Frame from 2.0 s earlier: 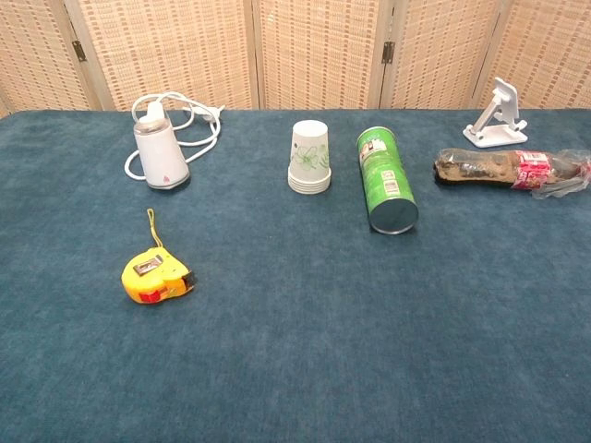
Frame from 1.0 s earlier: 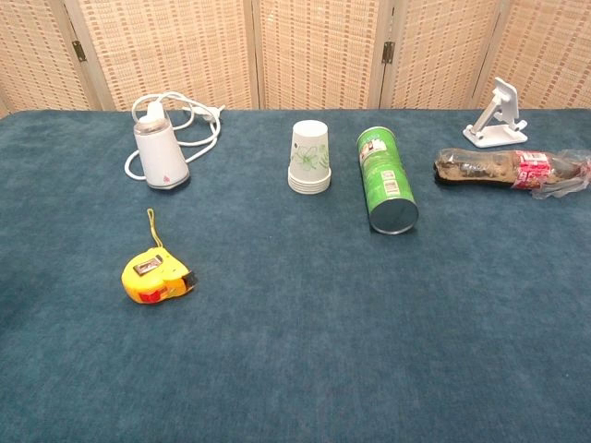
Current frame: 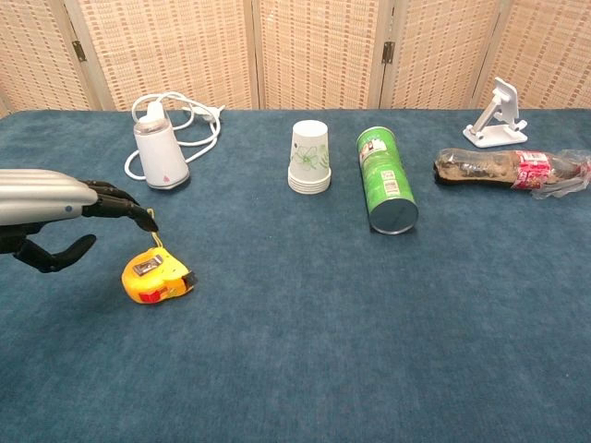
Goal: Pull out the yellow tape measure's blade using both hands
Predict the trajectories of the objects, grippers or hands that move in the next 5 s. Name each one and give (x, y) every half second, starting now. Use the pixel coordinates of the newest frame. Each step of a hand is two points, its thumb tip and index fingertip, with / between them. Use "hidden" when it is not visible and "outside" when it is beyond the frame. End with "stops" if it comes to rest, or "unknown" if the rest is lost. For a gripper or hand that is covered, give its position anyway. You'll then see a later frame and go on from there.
yellow tape measure: (157, 275) (157, 275) (148, 280) (134, 292) (133, 292) (133, 292) (133, 292) (134, 292) (139, 280) (150, 222) (177, 167)
left robot hand: (93, 238)/(155, 230) (130, 250)/(187, 243) (112, 257)/(163, 254) (84, 279)/(144, 252) (75, 311)/(148, 243) (82, 324)/(149, 257) (93, 321)/(149, 262) (106, 319)/(154, 267) (116, 306)/(157, 256) (129, 249)/(168, 195) (157, 194)/(195, 135)

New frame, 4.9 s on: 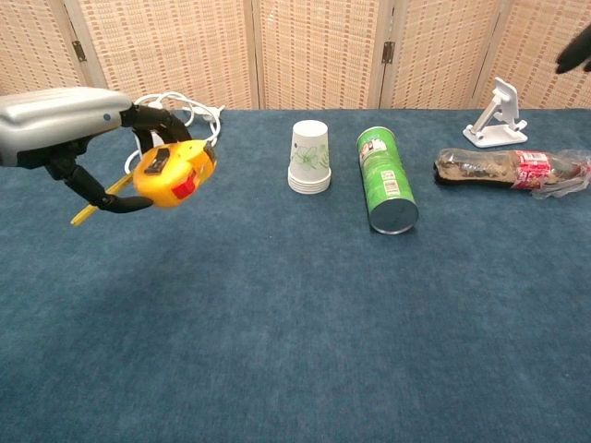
yellow tape measure: (171, 174) (201, 138) (225, 135) (232, 135) (235, 137) (232, 141) (228, 143) (229, 141) (228, 137) (224, 131) (220, 138)
left robot hand: (151, 201)/(189, 144) (180, 167)/(220, 102) (203, 165)/(244, 97) (210, 166)/(251, 96) (213, 168)/(255, 99) (210, 172)/(250, 104) (206, 174)/(247, 107) (201, 173)/(242, 105) (199, 169)/(240, 102) (193, 164)/(234, 97) (188, 171)/(228, 106)
right robot hand: (589, 120)/(559, 70) (434, 121)/(388, 66) (338, 129)/(302, 84) (311, 137)/(282, 96) (301, 143)/(276, 102) (299, 147)/(274, 108) (297, 148)/(273, 112) (294, 142)/(273, 102) (297, 135)/(278, 97) (298, 129)/(282, 95) (298, 124)/(284, 95)

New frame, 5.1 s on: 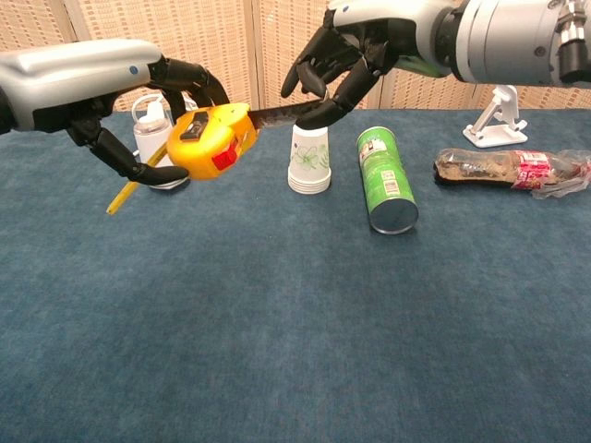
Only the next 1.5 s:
yellow tape measure: (219, 139) (213, 147) (224, 144) (260, 120)
left robot hand: (187, 173)/(227, 108) (180, 180)/(219, 116) (147, 201)/(182, 142) (114, 212)/(147, 157)
right robot hand: (298, 123)/(284, 95) (305, 116)/(292, 97) (359, 83)/(337, 65) (450, 36)/(415, 24)

